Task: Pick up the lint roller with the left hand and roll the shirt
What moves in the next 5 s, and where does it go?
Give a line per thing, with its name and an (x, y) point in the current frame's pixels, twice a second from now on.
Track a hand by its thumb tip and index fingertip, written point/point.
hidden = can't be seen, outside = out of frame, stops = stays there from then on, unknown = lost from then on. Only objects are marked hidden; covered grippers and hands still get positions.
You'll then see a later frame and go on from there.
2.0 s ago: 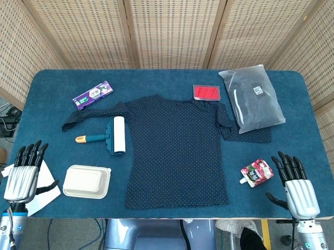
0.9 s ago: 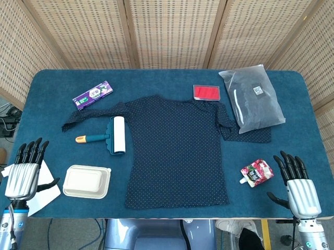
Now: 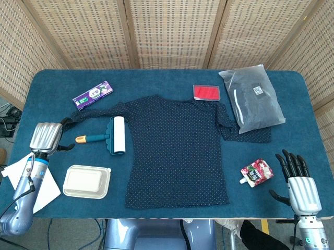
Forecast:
teal lint roller: (108, 136) (108, 136) (108, 136) (108, 136) (108, 135) (114, 130) (123, 129) (132, 134) (130, 134) (131, 135) (142, 139)
left robot hand: (75, 144)/(72, 121) (83, 140)/(80, 120) (89, 143)/(89, 127) (95, 144)/(95, 130) (98, 143)/(98, 135) (102, 138)/(101, 131) (110, 135)/(110, 129) (119, 137)/(122, 131) (118, 137)/(123, 131) (121, 138)/(128, 129) (133, 141)/(141, 132)
right robot hand: (270, 190)/(276, 154) (271, 189)/(278, 153) (273, 188)/(280, 152) (274, 188)/(281, 152) (274, 188)/(281, 152) (274, 187)/(282, 151) (276, 187)/(285, 151) (279, 186)/(289, 150) stops

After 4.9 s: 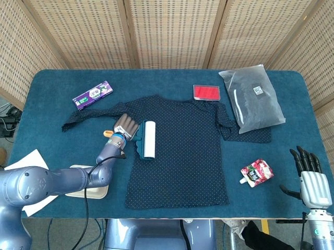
teal lint roller: (138, 138) (155, 141) (155, 141) (136, 141) (133, 141) (148, 143) (160, 145) (152, 142) (130, 135) (115, 132) (106, 138)
left robot hand: (129, 141)/(137, 132) (148, 144)/(154, 135) (148, 145)/(155, 136) (128, 144)/(135, 135) (125, 144)/(132, 135) (141, 146)/(147, 138) (154, 148)/(160, 140) (146, 145)/(151, 137) (120, 140)/(125, 131) (103, 140)/(105, 130) (100, 140)/(111, 107)
right robot hand: (280, 185)/(290, 149) (278, 185)/(289, 149) (277, 186)/(287, 150) (274, 188)/(283, 152) (272, 188)/(280, 152) (273, 189)/(280, 152) (273, 189)/(281, 152) (271, 189)/(279, 153) (268, 191)/(274, 155) (265, 193)/(270, 156) (264, 194)/(269, 157)

